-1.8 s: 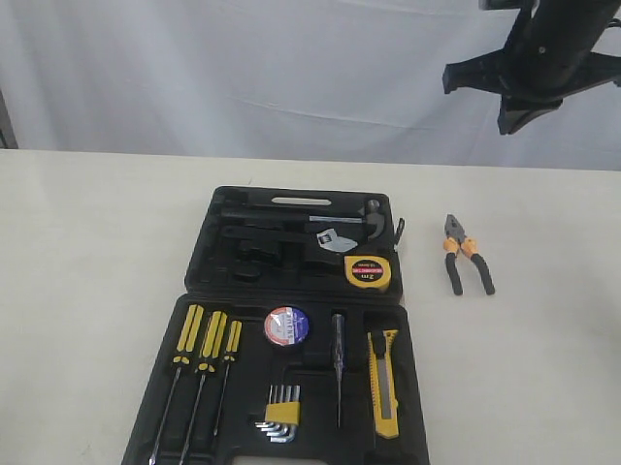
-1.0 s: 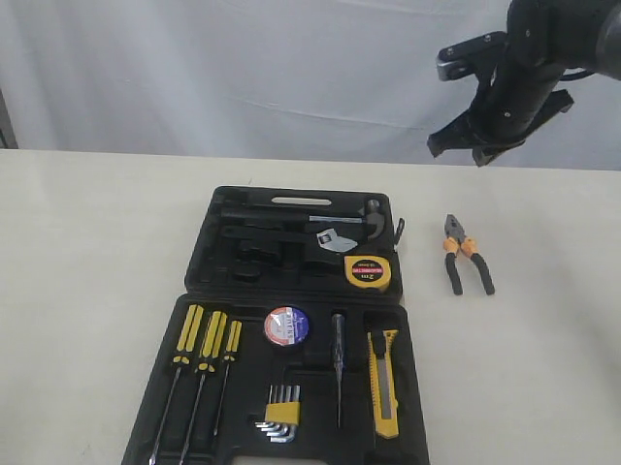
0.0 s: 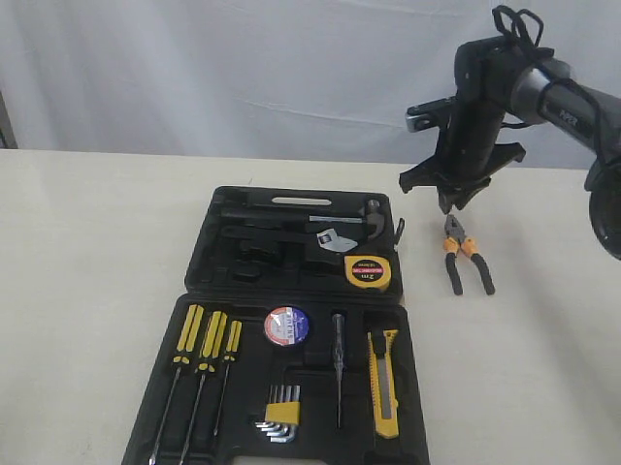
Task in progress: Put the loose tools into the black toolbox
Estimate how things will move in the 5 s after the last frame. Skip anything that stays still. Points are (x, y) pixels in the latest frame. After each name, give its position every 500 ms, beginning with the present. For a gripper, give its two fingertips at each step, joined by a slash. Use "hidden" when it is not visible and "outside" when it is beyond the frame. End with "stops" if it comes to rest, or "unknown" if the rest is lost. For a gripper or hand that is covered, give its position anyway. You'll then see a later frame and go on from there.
robot's right gripper: (444, 207)/(459, 203) (427, 230)/(468, 221) (436, 233)/(477, 228) (432, 243)/(473, 240) (438, 243)/(468, 240) (441, 242)/(471, 241) (442, 240)/(473, 242) (447, 240)/(479, 241) (449, 240)/(480, 241) (447, 239)/(484, 242) (450, 236)/(478, 239)

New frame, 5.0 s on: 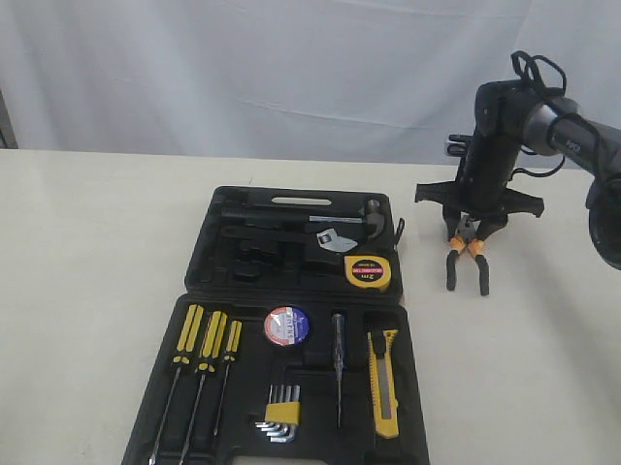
orange and black pliers: (468, 253) (466, 254) (454, 250) (439, 245) (442, 247) (442, 246) (414, 204) (343, 184) (248, 238) (252, 264) (254, 264)
robot's right gripper: (450, 236)/(478, 239) (455, 237)/(480, 241) (442, 231)/(465, 238) (442, 230)/(460, 244) (452, 232)/(470, 247) (454, 232)/(471, 247) (463, 182)/(476, 200) (359, 165)/(367, 187) (278, 230)/(283, 253) (282, 256)/(284, 278) (294, 251)/(296, 274)

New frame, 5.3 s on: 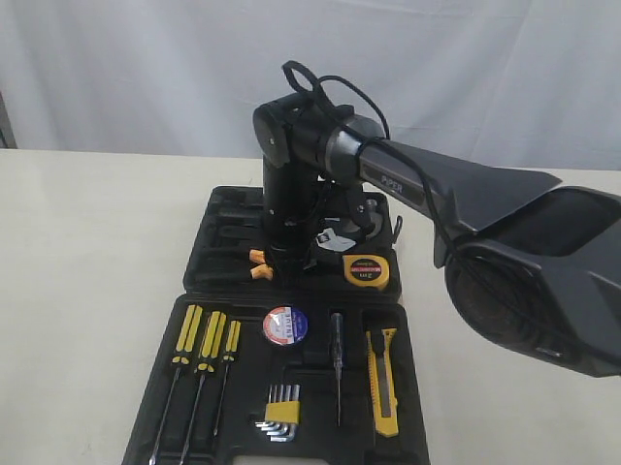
robot's right gripper: (284, 257)/(286, 279) (283, 249)/(286, 282) (270, 250)/(272, 259) (273, 214)/(274, 214) (273, 191)/(274, 191) (274, 198)/(275, 198) (267, 240)/(267, 240) (266, 260)/(266, 260) (265, 254)/(265, 254) (283, 172)/(283, 172) (418, 296)/(418, 296)

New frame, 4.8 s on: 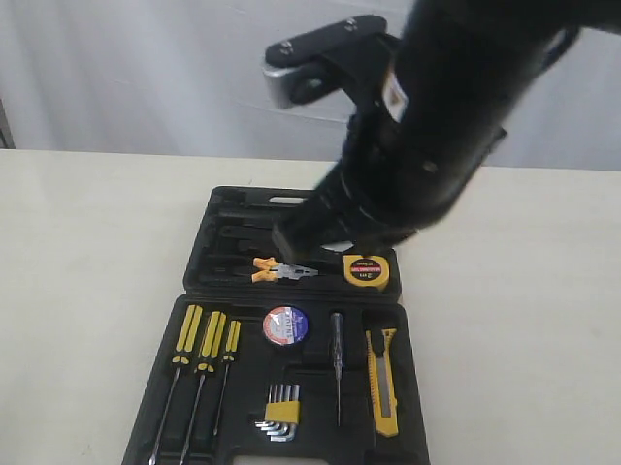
orange and black pliers: (261, 269) (261, 269) (261, 269) (261, 269) (261, 269) (261, 269) (261, 269) (261, 269) (261, 269) (261, 271) (257, 284)
black plastic toolbox: (286, 335) (286, 335) (286, 335) (286, 335) (286, 335) (286, 335) (286, 335) (286, 335) (286, 335) (285, 337) (278, 347)
robot's right gripper: (360, 240)/(360, 240) (424, 311)/(424, 311) (300, 354)/(300, 353) (280, 433)/(280, 432) outside/(304, 447) outside outside/(280, 453) outside/(281, 435) outside/(287, 447) outside/(281, 457) (265, 457)/(267, 432)

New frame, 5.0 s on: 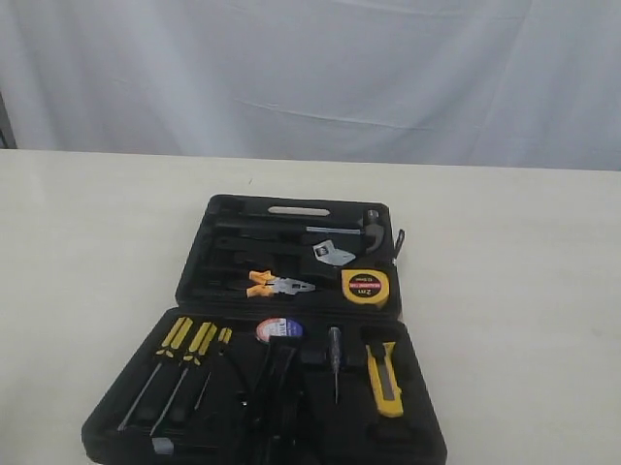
orange and black pliers: (257, 284) (259, 323) hidden hidden hidden hidden hidden hidden hidden hidden hidden
black plastic toolbox: (278, 347) (287, 362) (281, 373) (264, 344) (265, 346) (260, 354) (255, 363) stops
robot's right gripper: (265, 457)/(267, 432) (290, 458)/(292, 432) (257, 400)/(258, 376) (271, 259)/(273, 239) (289, 270)/(293, 256) (294, 301)/(308, 256) (290, 280)/(311, 236) (308, 284)/(333, 243) (329, 260)/(371, 223) (368, 276)/(372, 274) (391, 227)/(392, 227)

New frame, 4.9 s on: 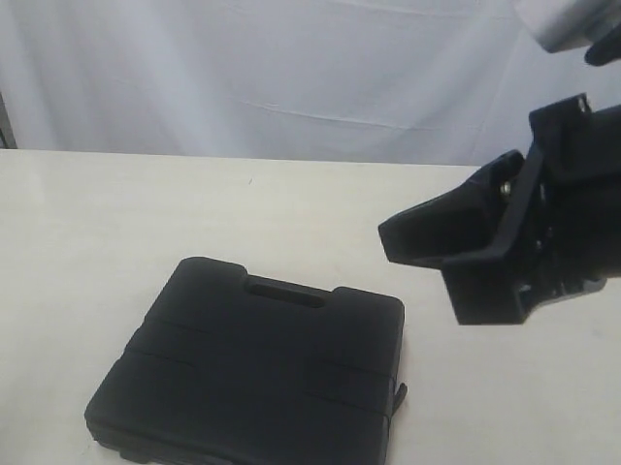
robot's right gripper: (390, 237)/(391, 237) (429, 196)/(429, 196) (427, 243)/(427, 243) (585, 342)/(585, 342) outside outside outside outside stops

